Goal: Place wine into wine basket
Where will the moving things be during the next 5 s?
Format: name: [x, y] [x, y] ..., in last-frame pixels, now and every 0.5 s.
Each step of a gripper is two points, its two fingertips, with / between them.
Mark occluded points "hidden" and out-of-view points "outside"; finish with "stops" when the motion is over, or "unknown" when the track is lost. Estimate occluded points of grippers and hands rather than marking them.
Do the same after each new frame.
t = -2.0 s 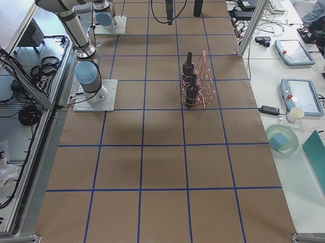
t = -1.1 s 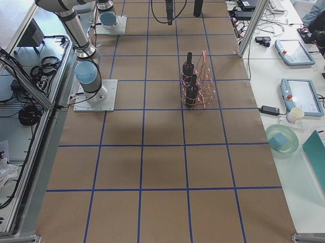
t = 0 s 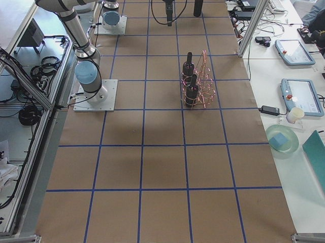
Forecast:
dark wine bottle: [199, 4] [199, 4] [199, 4] [199, 4] [199, 4] [199, 4] [199, 4] [198, 9] [193, 22] [184, 32] [178, 38]
right gripper: outside outside outside outside outside outside outside outside [195, 5]/[195, 3] [185, 16]/[185, 14] [179, 22]/[179, 20]

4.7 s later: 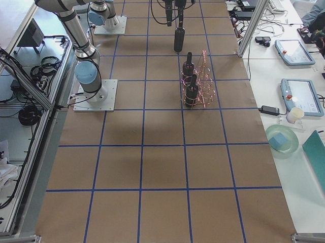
dark wine bottle: [179, 37] [176, 39] [175, 40] [175, 41] [175, 41] [175, 41] [175, 41] [175, 41] [175, 41] [174, 42] [173, 43]
left gripper: [169, 27]/[169, 23] [169, 27]/[169, 23] [170, 26]/[170, 22] [172, 25]/[172, 21] [180, 23]/[180, 20] [181, 20]/[181, 17] [179, 23]/[179, 20] [177, 26]/[177, 24] [175, 29]/[175, 27] stops

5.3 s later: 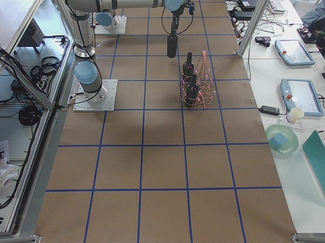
dark wine bottle: [172, 44] [170, 59] [168, 74] [180, 73] [192, 72] [193, 74] [192, 77] [191, 80] stops
left gripper: [174, 30]/[174, 28] [171, 46]/[171, 43] [170, 60]/[170, 58] [182, 59]/[182, 57] [194, 58]/[194, 56] [197, 61]/[197, 58] [197, 64]/[197, 61] [197, 68]/[196, 64] [191, 54]/[191, 50] [184, 42]/[184, 38] [178, 34]/[178, 30]

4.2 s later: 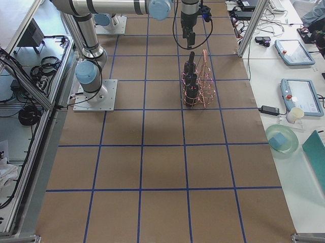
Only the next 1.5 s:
left gripper: [189, 50]/[189, 46] [181, 38]/[181, 34] [177, 34]/[177, 30] [176, 35]/[176, 31]

